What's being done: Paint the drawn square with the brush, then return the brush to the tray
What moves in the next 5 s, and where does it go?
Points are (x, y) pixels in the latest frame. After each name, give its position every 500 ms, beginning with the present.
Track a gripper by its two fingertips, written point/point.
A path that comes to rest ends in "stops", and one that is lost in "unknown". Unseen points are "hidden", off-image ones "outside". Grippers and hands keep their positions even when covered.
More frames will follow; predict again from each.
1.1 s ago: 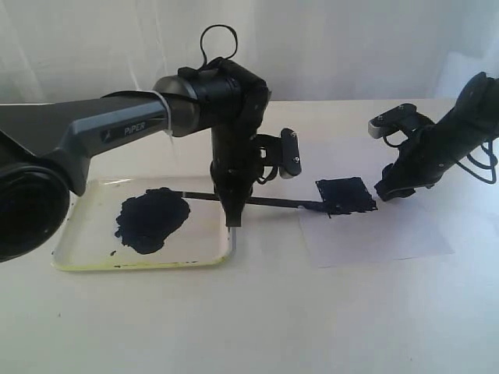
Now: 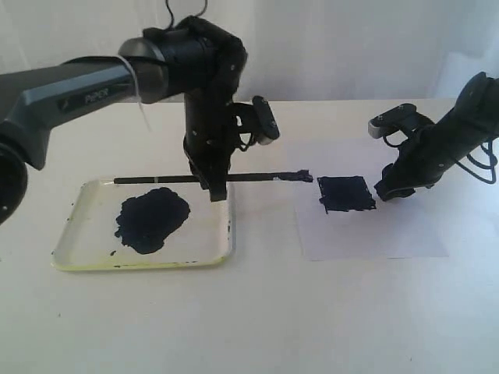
long black paintbrush: (214, 178) (190, 162) (116, 175) (65, 200) (69, 187) (66, 199) (64, 203) stops
robot's left gripper: (207, 177)/(210, 187) (184, 157)/(189, 167) (108, 178)/(114, 187) (30, 211)/(36, 221) (42, 187)/(43, 199) (51, 198)/(49, 209) (44, 199)/(41, 210) (46, 190)/(40, 220) (37, 164)/(39, 166) (20, 196)/(23, 196) outside
robot's right gripper: (413, 186)/(435, 177) (415, 184)/(436, 174) (417, 170)/(439, 160) (418, 142)/(441, 133) (420, 134)/(444, 125) (421, 132)/(445, 123) (421, 132)/(445, 123) (421, 132)/(445, 123) (419, 141)/(436, 137) (454, 160)/(454, 160) (491, 176)/(491, 176)

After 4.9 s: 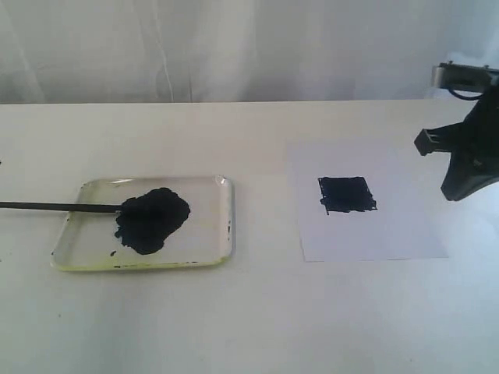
robot's right gripper: (479, 180)/(480, 180) outside outside outside outside outside outside stops

